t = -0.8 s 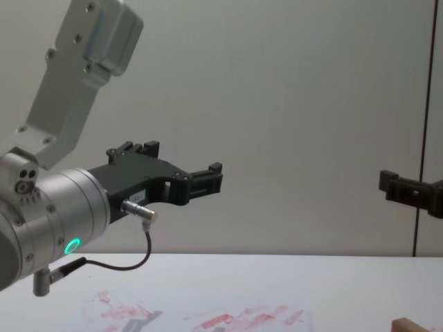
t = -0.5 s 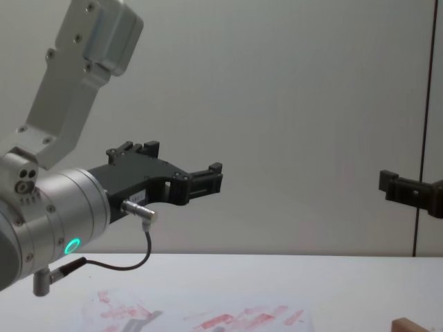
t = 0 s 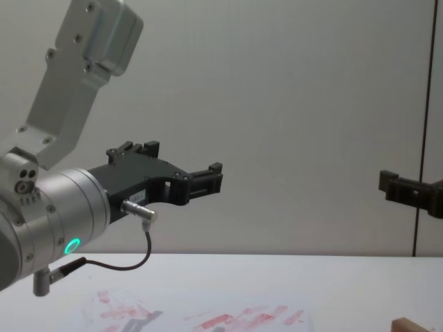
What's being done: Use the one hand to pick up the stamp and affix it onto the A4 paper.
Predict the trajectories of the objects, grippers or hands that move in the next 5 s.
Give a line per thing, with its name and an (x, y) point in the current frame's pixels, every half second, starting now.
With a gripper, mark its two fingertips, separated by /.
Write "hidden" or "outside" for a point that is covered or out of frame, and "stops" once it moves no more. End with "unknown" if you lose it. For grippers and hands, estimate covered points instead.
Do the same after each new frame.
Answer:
wooden block stamp: (409, 329) (409, 329) (409, 329) (409, 329) (409, 329) (409, 329) (409, 329) (409, 329) (409, 329) (408, 329) (399, 331)
right gripper: (385, 180)/(442, 169) (400, 201)/(442, 189) (415, 222)/(442, 209) (422, 244)/(442, 230) (416, 267)/(442, 251) (412, 281)/(442, 264) outside (386, 331)/(442, 320) (391, 331)/(432, 327) (401, 331)/(420, 331) (393, 331)/(413, 331)

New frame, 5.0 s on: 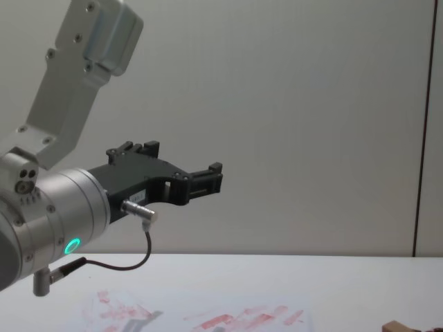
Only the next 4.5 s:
wooden block stamp: (399, 331) (381, 306) (298, 249) (257, 286) (247, 302) (245, 313) (283, 281) (357, 273) (394, 298) (404, 322)
right gripper: (393, 331)/(413, 331) (370, 306)/(390, 298) (287, 249)/(308, 243) (248, 287)/(268, 281) (239, 304)/(258, 297) (237, 316)/(256, 309) (274, 281)/(293, 275) (346, 272)/(367, 267) (385, 294)/(408, 287) (399, 310)/(424, 301)

